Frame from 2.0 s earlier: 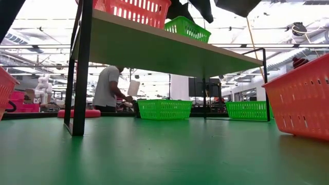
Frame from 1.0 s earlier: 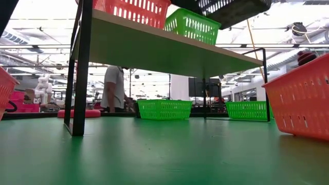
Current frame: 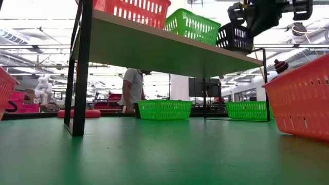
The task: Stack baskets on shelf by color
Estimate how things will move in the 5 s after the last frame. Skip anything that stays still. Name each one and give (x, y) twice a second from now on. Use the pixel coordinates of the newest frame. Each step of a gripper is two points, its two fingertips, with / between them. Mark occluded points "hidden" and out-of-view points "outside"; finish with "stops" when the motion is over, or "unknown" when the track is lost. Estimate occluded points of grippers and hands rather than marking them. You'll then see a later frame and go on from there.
robot's right gripper: (246, 36)/(245, 36) (243, 40)/(242, 40) (242, 38)/(237, 38) (245, 4)/(241, 5) outside outside outside outside outside outside outside

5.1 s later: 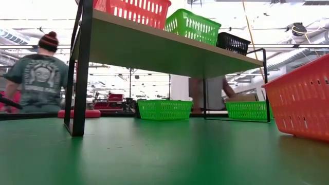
red plastic basket: hidden (2, 5) hidden hidden (116, 0) (119, 1) (122, 3) (124, 5) (126, 6) stops

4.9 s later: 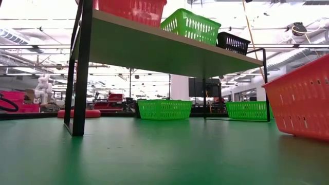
green plastic basket: (250, 110) (250, 110) (250, 110) (250, 110) (250, 110) (250, 110) (251, 110) (249, 95) (234, 53) (207, 2) hidden
robot's right gripper: outside outside outside (262, 50)/(262, 50) (263, 75)/(269, 76) (266, 91)/(279, 93) (271, 103)/(281, 105) (274, 97)/(274, 97) (254, 51)/(254, 51) (219, 6)/(219, 6) outside

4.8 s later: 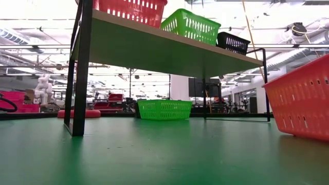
green plastic basket: hidden hidden (176, 1) (185, 3) (191, 12) (194, 18) (195, 21) (195, 26) (193, 26) (189, 26) (188, 25)
robot's right gripper: outside outside outside (175, 5)/(175, 5) (176, 19)/(176, 19) (179, 35)/(179, 35) (178, 39)/(174, 40) (185, 11)/(180, 17) (207, 21)/(207, 22) (203, 32)/(203, 32) (199, 33)/(199, 33)

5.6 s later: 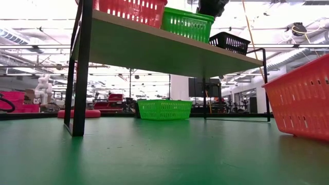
green plastic basket: (186, 28) (188, 27) (191, 26) stops
green plastic basket: (186, 25) (188, 24) (191, 24) stops
green plastic basket: (164, 109) (164, 109) (164, 109) (164, 109) (164, 109) (164, 109) (163, 109) (157, 87) (153, 64) hidden (150, 6)
robot's left gripper: outside (153, 38)/(154, 37) (157, 40)/(158, 39) (149, 38)/(150, 37) (146, 67)/(150, 64) (143, 89)/(149, 88) (144, 100)/(149, 99) (142, 98)/(142, 98) (135, 47)/(135, 47) (140, 21)/(140, 20) (143, 16)/(144, 16)
robot's right gripper: (192, 31)/(192, 31) outside outside outside outside outside outside outside outside outside outside

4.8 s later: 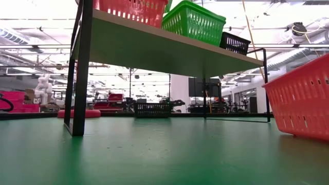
green plastic basket: (150, 6) (151, 5) (155, 6) (163, 7) (176, 5) (186, 1) (189, 5) (191, 7) (192, 9) (193, 12) (193, 17)
robot's left gripper: (145, 13)/(145, 13) (143, 17)/(143, 17) (144, 17)/(145, 17) (151, 7)/outside outside outside outside outside stops
robot's right gripper: outside outside outside outside outside outside (188, 1)/(189, 2) (188, 16)/(188, 16) (193, 18)/(193, 19) (192, 17)/(196, 24) outside

